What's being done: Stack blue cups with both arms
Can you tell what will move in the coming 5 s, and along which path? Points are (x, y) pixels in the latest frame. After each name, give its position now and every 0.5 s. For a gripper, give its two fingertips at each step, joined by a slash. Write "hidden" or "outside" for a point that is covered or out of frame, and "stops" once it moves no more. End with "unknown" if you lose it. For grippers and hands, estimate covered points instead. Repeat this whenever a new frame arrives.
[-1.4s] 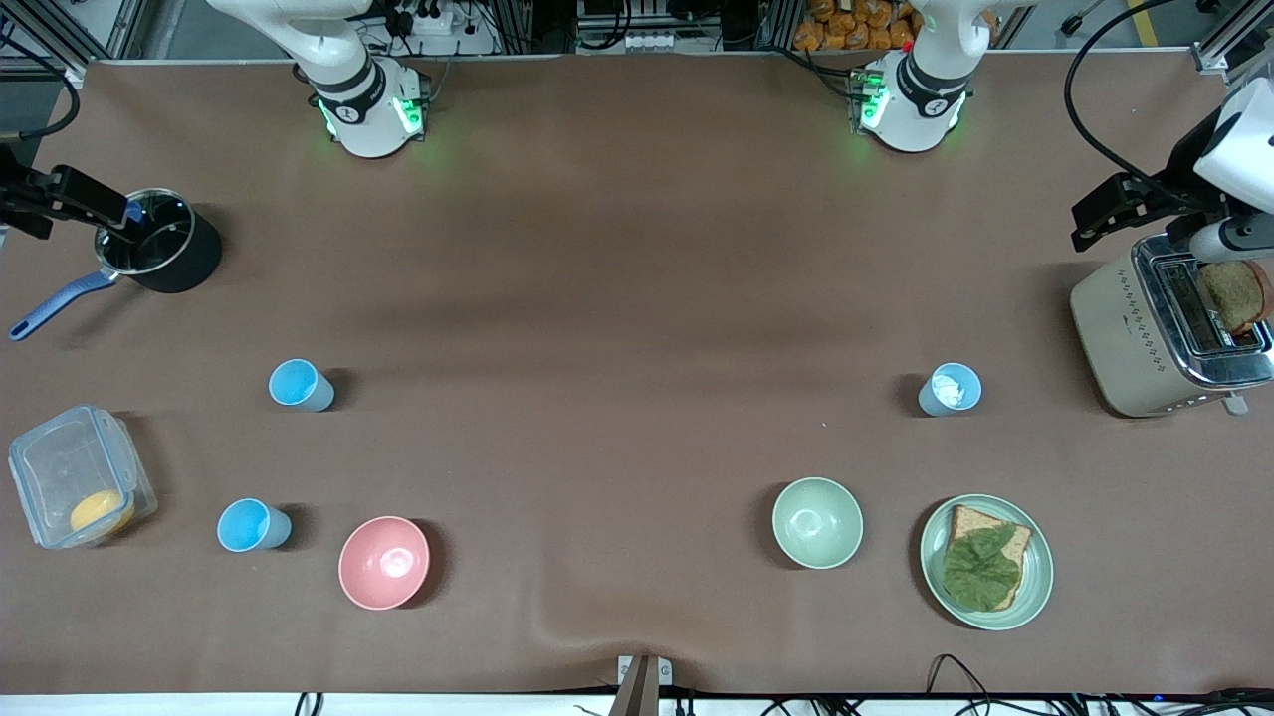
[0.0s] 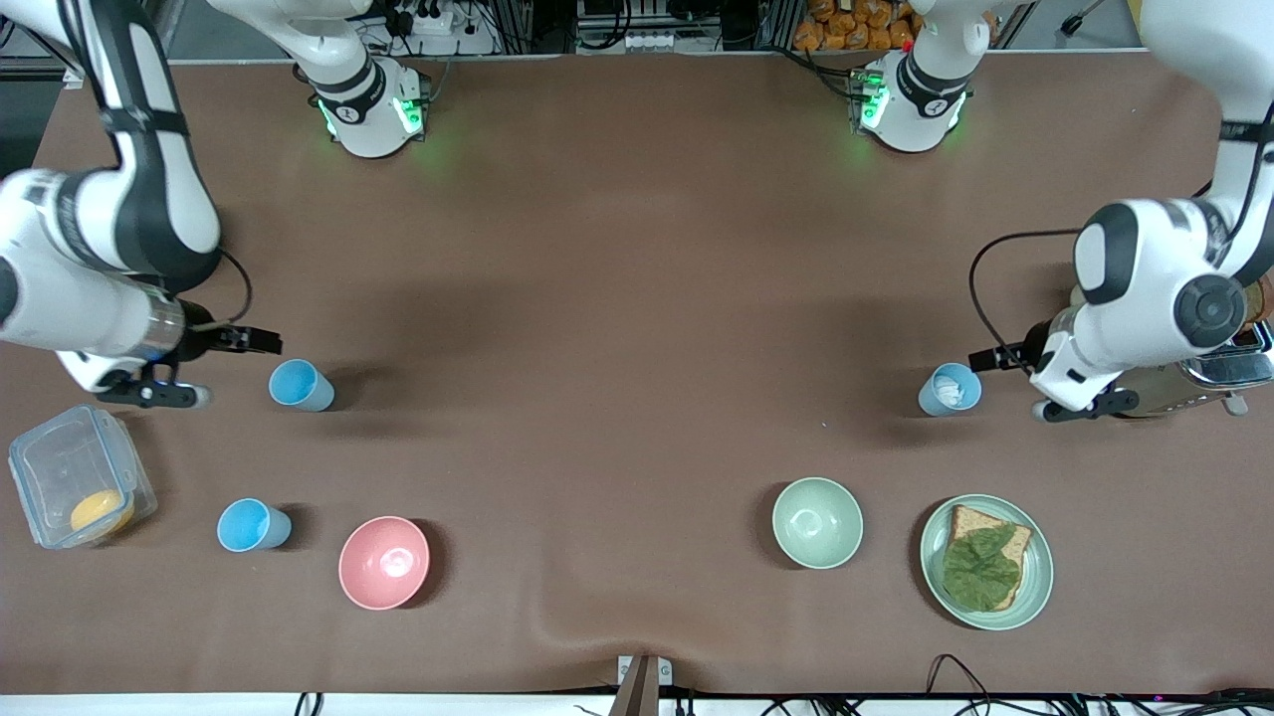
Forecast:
blue cup with white contents: (950, 390) (952, 395) (954, 401) (950, 405) (923, 402) (866, 389) (826, 380) (808, 374) (787, 368) (732, 356) (666, 348)
robot's left gripper: (976, 366)/(1031, 356) (960, 384)/(1008, 375) (970, 390)/(980, 388) (990, 409)/(991, 409) (955, 396)/(957, 395) (892, 384)/(894, 384) (850, 372)/(851, 371) (825, 363)/(826, 362) (806, 358)/(807, 357) (757, 346)/(759, 346) (669, 327)/(670, 326)
robot's right gripper: (219, 344)/(276, 348) (236, 375)/(289, 379) (243, 382)/(294, 384) (268, 383)/(295, 384) (284, 384)/(286, 384) (273, 383)/(275, 383) (284, 379)/(286, 379) (304, 375)/(306, 375) (299, 377)/(301, 377) (295, 381)/(297, 381) (284, 383)/(286, 383)

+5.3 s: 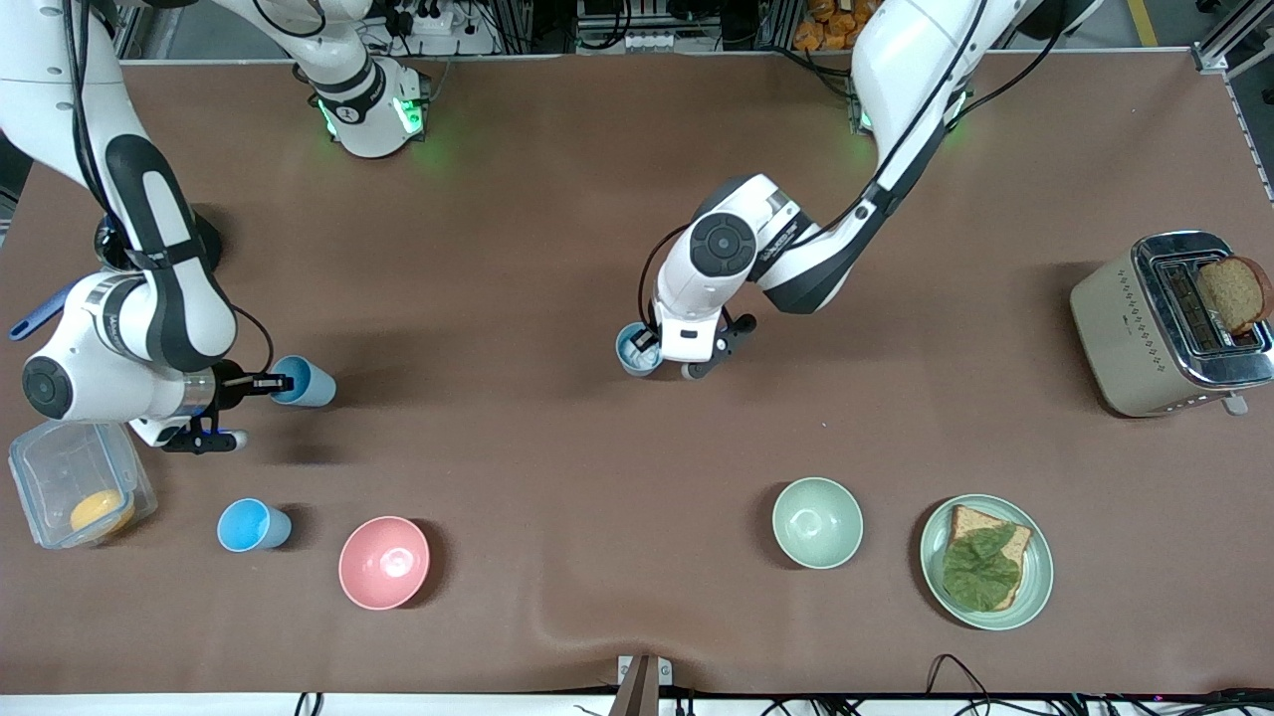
empty blue cup: (303, 382) (334, 378) (371, 374) (427, 360) (472, 310) (604, 283) (635, 314) (636, 332) (643, 340) stops
robot's left gripper: (655, 335)/(656, 334) (643, 350)/(661, 335) (639, 370)/(681, 336) (742, 369)/(791, 331) (864, 359)/(924, 326) (961, 328)/(1028, 304) (1022, 266)/(1098, 250) (1054, 256)/(1131, 242) (1048, 252)/(1125, 239) (1050, 251)/(1131, 238) (1055, 250)/(1136, 236)
robot's right gripper: (287, 384)/(289, 384) (313, 379)/(314, 379) (360, 369)/(361, 369) (434, 356)/(436, 357) (435, 292)/(437, 293) (593, 276)/(596, 277) (616, 307)/(618, 308) (617, 328)/(620, 329) (626, 327)/(628, 329) (615, 324)/(640, 335) (568, 323)/(624, 342)

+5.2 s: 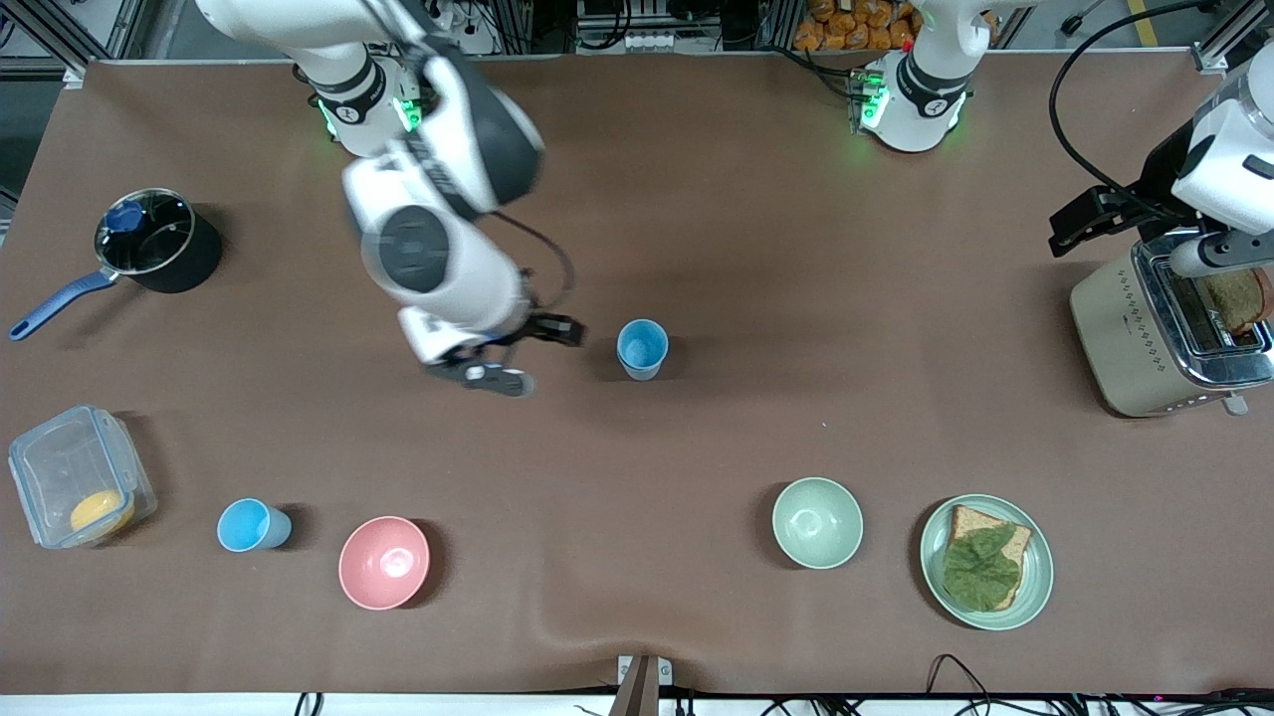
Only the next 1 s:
robot's right gripper: (505, 324)/(566, 338) (336, 331)/(400, 328) (169, 305)/(239, 296)

